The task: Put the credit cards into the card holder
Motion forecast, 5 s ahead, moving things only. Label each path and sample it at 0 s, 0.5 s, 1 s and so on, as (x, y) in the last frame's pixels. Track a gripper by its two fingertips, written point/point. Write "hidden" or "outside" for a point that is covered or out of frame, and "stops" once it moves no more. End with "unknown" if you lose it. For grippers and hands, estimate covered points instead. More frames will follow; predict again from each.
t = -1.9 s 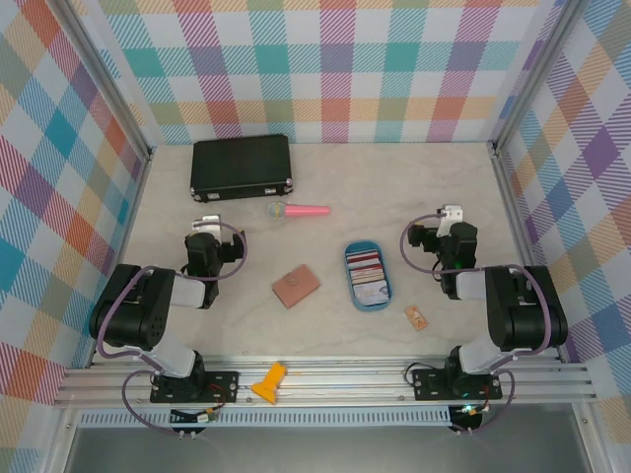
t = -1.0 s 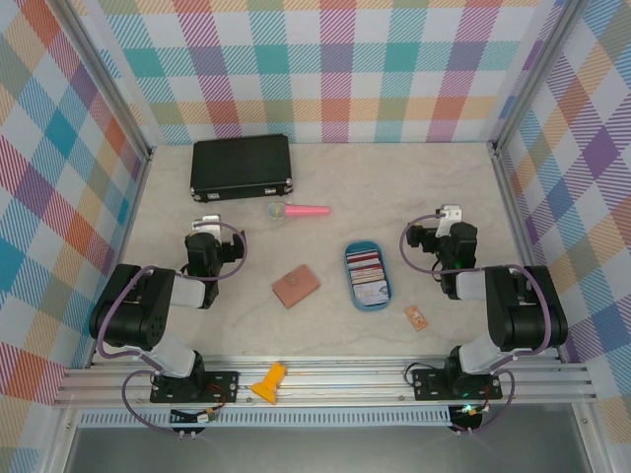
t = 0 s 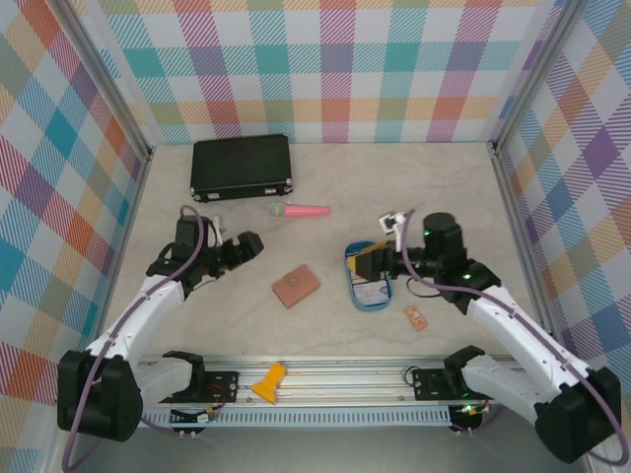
robot's left gripper: (237, 257)/(260, 245) (258, 281)/(278, 267) (270, 272)/(288, 260) (276, 272)/(294, 261) (276, 284)/(294, 272) (276, 289)/(290, 274) (274, 297)/(291, 283) (277, 283)/(293, 271) (273, 269)/(292, 261) (283, 273)/(300, 264) (283, 275)/(297, 264)
robot's right gripper: (350, 261)/(364, 251) (303, 292)/(324, 295) (293, 288)/(315, 294) (295, 290)/(317, 297) (299, 282)/(318, 290) (296, 280)/(316, 287) (300, 282)/(313, 289) (300, 285)/(313, 292) (301, 281)/(316, 289) (301, 275)/(314, 283) (295, 275)/(305, 281)

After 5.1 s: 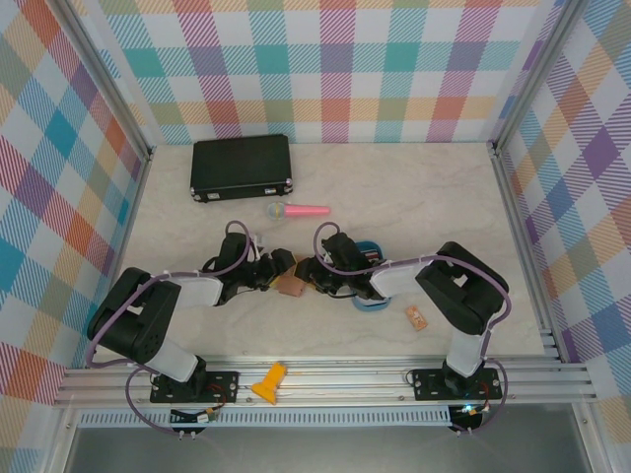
pink leather card holder: (295, 276) (300, 261) (312, 234) (311, 231) (310, 232) (310, 233) (311, 229) (313, 224) (317, 220) (315, 221) (312, 218)
robot's left gripper: (284, 275)/(297, 263) (274, 258)/(291, 249) (278, 239)/(299, 240) (284, 230)/(308, 229) (285, 233)/(308, 231) (284, 234)/(307, 232) (276, 240)/(297, 238) (239, 249)/(265, 245) (241, 241)/(270, 235) (247, 234)/(273, 229) (260, 229)/(281, 225)
robot's right gripper: (295, 274)/(303, 279) (311, 256)/(312, 256) (321, 232)/(322, 231) (316, 233)/(316, 233) (313, 234)/(314, 233) (314, 236)/(315, 235) (314, 238)/(315, 238) (318, 226)/(319, 226) (323, 223)/(324, 222) (321, 225)/(322, 225) (318, 220)/(319, 220)

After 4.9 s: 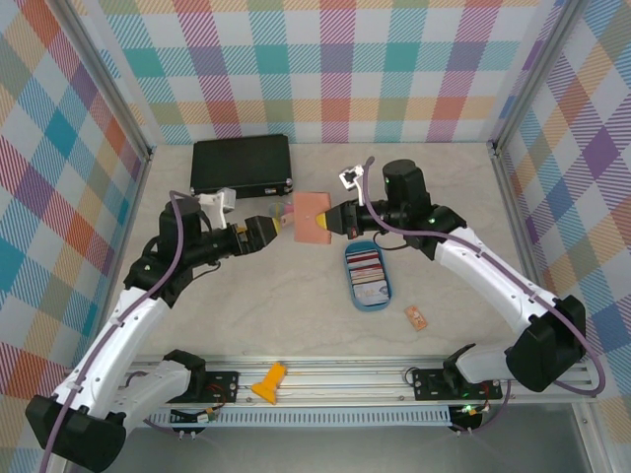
pink leather card holder: (313, 218) (309, 219) (306, 220) (306, 219) (308, 217) (309, 217) (300, 224) (289, 243) (299, 250) (297, 260) (296, 268)
robot's left gripper: (254, 230)/(277, 225) (271, 226)/(286, 222) (283, 227)/(286, 226) (284, 228)/(284, 228) (287, 217)/(287, 217) (287, 220)/(288, 220) (286, 218)/(287, 218) (283, 231)/(283, 231) (294, 240)/(295, 240) (280, 266)/(281, 266) (259, 274)/(259, 274)
robot's right gripper: (319, 220)/(320, 219) (314, 223)/(315, 222) (312, 223)/(313, 223) (311, 223)/(312, 222) (303, 221)/(312, 218) (304, 216)/(319, 217) (304, 217)/(323, 221) (315, 223)/(336, 228) (344, 216)/(364, 220) (344, 219)/(364, 223) (351, 227)/(374, 228)

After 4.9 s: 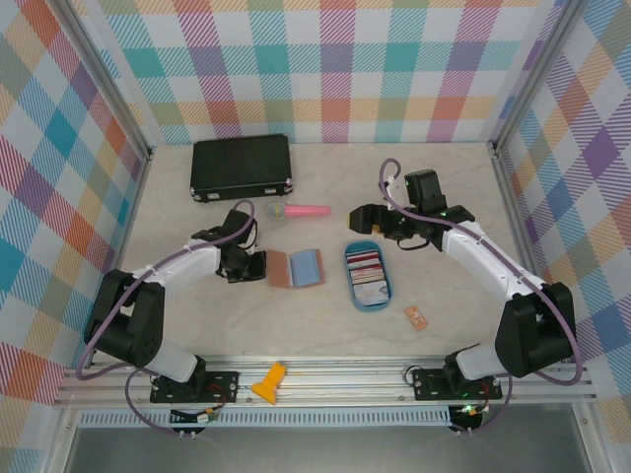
robot's right gripper: (350, 225)/(371, 227) (355, 237)/(376, 234) (355, 247)/(373, 237) (321, 255)/(339, 245) (299, 256)/(319, 251) (293, 265)/(315, 265) (291, 265)/(316, 266) (286, 266)/(311, 267) (279, 262)/(303, 268) (277, 260)/(300, 269) (276, 258)/(297, 268)

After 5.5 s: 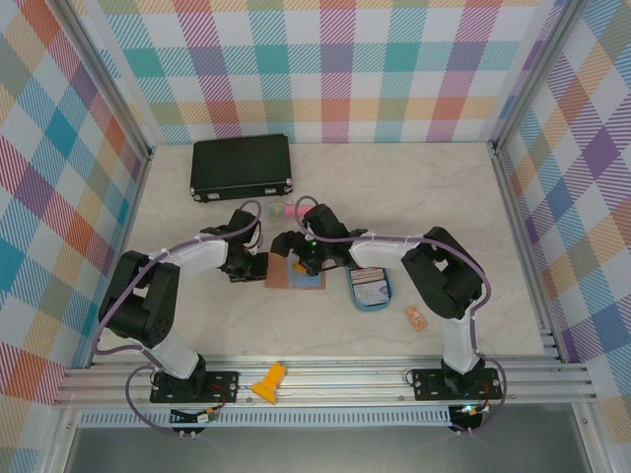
robot's left gripper: (260, 276)/(261, 276) (256, 270)/(261, 270) (247, 260)/(260, 259) (282, 262)/(315, 263) (278, 263)/(312, 266) (261, 264)/(292, 264) (250, 268)/(274, 266) (256, 276)/(273, 275) (258, 280)/(272, 279) stops
robot's right gripper: (273, 254)/(293, 266) (277, 253)/(298, 263) (301, 240)/(326, 246) (340, 221)/(368, 229) (353, 227)/(380, 235) (320, 243)/(347, 246) (290, 254)/(318, 257) (284, 256)/(312, 261) (284, 259)/(312, 264) (278, 257)/(305, 266) (271, 254)/(296, 266)

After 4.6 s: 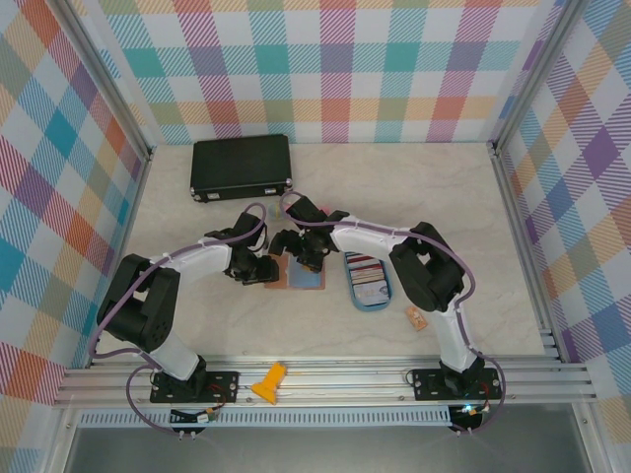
robot's left gripper: (261, 279)/(273, 278) (261, 276)/(273, 275) (256, 276)/(268, 275) (243, 269)/(250, 268) (254, 274)/(255, 274) (245, 259)/(246, 259) (252, 267)/(252, 267) stops
robot's right gripper: (276, 256)/(303, 266) (270, 254)/(295, 267) (272, 252)/(296, 266) (275, 253)/(297, 266) (275, 254)/(298, 266) (275, 254)/(298, 266) (275, 254)/(298, 266) (272, 255)/(296, 266) (266, 253)/(289, 265) (261, 250)/(284, 263) (257, 248)/(278, 263)

